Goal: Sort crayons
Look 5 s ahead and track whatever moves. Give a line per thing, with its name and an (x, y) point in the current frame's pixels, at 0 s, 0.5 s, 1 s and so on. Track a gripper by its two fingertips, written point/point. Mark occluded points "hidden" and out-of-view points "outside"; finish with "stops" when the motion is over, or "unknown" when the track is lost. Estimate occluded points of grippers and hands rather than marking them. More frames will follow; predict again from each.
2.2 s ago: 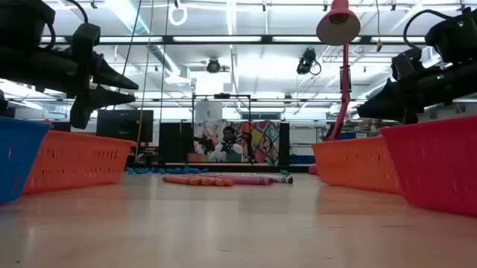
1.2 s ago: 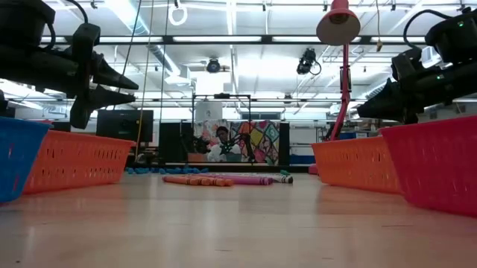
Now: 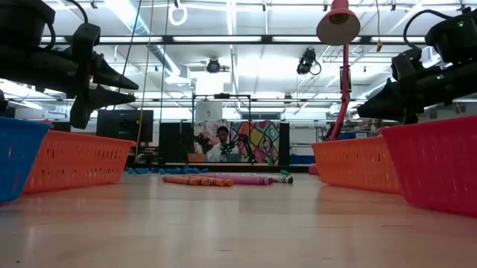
robot's left gripper: (135, 99)/(137, 88) (135, 100)/(137, 88) (135, 100)/(137, 88) (135, 99)/(137, 88) (135, 99)/(137, 88) (135, 100)/(137, 88) (137, 78)/(140, 67) (135, 68)/(138, 59) (138, 40)/(138, 33) (154, 44)/(154, 38) (157, 51)/(157, 46)
robot's right gripper: (356, 112)/(358, 115) (356, 112)/(358, 115) (356, 112)/(358, 115) (356, 112)/(358, 115) (356, 112)/(358, 115) (356, 112)/(358, 115) (356, 112)/(358, 115) (356, 111)/(358, 115) (352, 72)/(353, 76) (339, 42)/(338, 48) (277, 92)/(279, 95)

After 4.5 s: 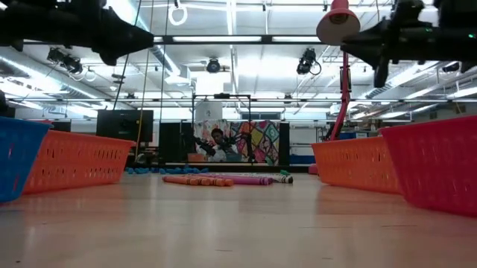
gray crayon: (265, 177) (265, 177) (265, 177) (265, 177) (269, 177) (276, 177) stops
gray crayon: (268, 179) (268, 179) (268, 179) (268, 179) (270, 179) (272, 179) (272, 179) (273, 179) (275, 179) (278, 179) (280, 179)
robot's left gripper: (154, 44)/(154, 38) (157, 51)/(157, 46) (157, 57)/(158, 53) stops
robot's right gripper: (339, 42)/(338, 48) (277, 92)/(279, 95) (258, 129)/(260, 129) (272, 165)/(272, 161) (265, 174)/(265, 170) (266, 181)/(267, 179) (266, 179)/(267, 178) (271, 172)/(272, 169) (270, 174)/(271, 171) (266, 180)/(266, 177) (266, 181)/(266, 179)

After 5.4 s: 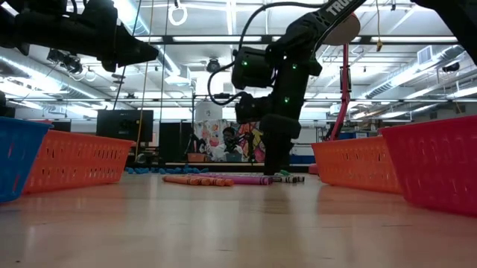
gray crayon: (279, 177) (282, 166) (294, 149) (325, 125) hidden (370, 180) stops
robot's left gripper: (157, 57)/(158, 52) (157, 57)/(158, 52) (157, 56)/(158, 53) (157, 44)/(159, 40) (157, 46)/(159, 41) (157, 46)/(159, 41) (157, 55)/(158, 50) (156, 60)/(157, 54) stops
robot's right gripper: (268, 181)/(268, 181) (269, 169)/(269, 169) (290, 152)/(291, 152) (312, 114)/(312, 114) (366, 146)/(367, 146) (370, 141)/(377, 144) (287, 120)/(293, 122) (272, 165)/(277, 164) (271, 180)/(274, 178) (274, 182)/(275, 181) (279, 178)/(280, 178)

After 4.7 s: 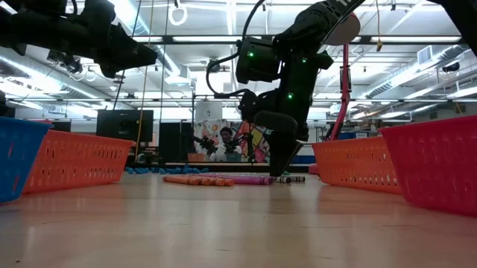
gray crayon: (281, 179) (288, 165) (309, 141) (341, 115) hidden (375, 181) stops
purple crayon: (240, 181) (240, 181) (240, 181) (240, 181) (240, 181) (240, 181) (240, 181) (240, 181) (240, 181) (240, 181) (229, 182)
purple crayon: (243, 180) (243, 180) (243, 180) (243, 180) (243, 180) (243, 180) (243, 180) (243, 180) (243, 180) (243, 180) (231, 182)
orange crayons: (198, 181) (198, 181) (198, 181) (198, 181) (198, 181) (198, 181) (198, 181) (198, 181) (198, 181) (198, 181) (180, 182)
robot's right gripper: (275, 181)/(275, 181) (281, 164)/(281, 164) (303, 143)/(304, 143) (339, 117)/(339, 117) (370, 143)/(370, 142) (373, 160)/(375, 159) (315, 111)/(318, 112) (266, 146)/(269, 146) (266, 170)/(273, 169) (272, 184)/(277, 183) (273, 185)/(274, 185)

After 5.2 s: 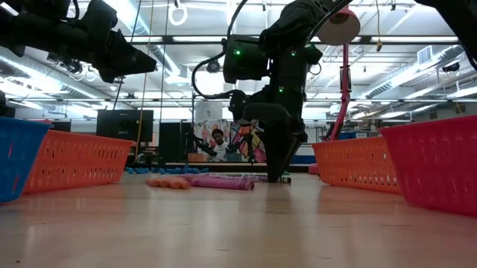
gray crayon: (266, 179) (268, 154) (309, 112) hidden (372, 179) stops
purple crayon: (221, 183) (191, 189) (155, 195) (123, 201) (96, 207) (105, 205) (115, 203) (124, 199) (122, 199) (127, 199) (132, 198)
purple crayon: (223, 182) (195, 187) (186, 189) stops
orange crayons: (168, 182) (138, 184) stops
robot's left gripper: (155, 68)/(156, 63) (155, 68)/(156, 63) (155, 69)/(156, 63) (153, 61)/(149, 53) (143, 60)/(128, 50) (132, 95)/(106, 85) (148, 148)/(120, 149) (145, 181)/(116, 191) (142, 203)/(114, 213) (143, 207)/(124, 213) (138, 209)/(132, 211)
robot's right gripper: (274, 185)/(274, 185) (275, 154)/(276, 154) (318, 113)/(318, 113) (386, 139)/(387, 139) (373, 124)/(379, 126) (325, 60)/(333, 66) (294, 7)/(303, 15) outside stops

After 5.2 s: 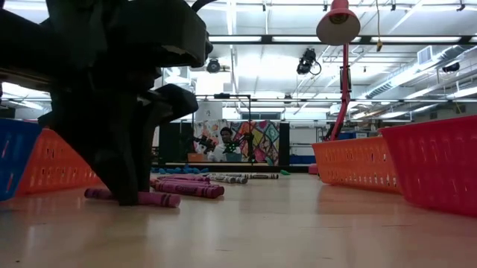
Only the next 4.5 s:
purple crayon: (132, 197) (118, 162) (102, 127) (87, 92) (65, 98) hidden hidden hidden hidden hidden
robot's left gripper: (142, 198)/(135, 200) (146, 135)/(141, 136) (108, 117)/(103, 118) (95, 95)/(91, 98) (67, 93)/(64, 94) (63, 143)/(64, 143) (62, 149)/(64, 148) (106, 97)/(106, 95) (153, 135)/(153, 136) (175, 164)/(168, 168)

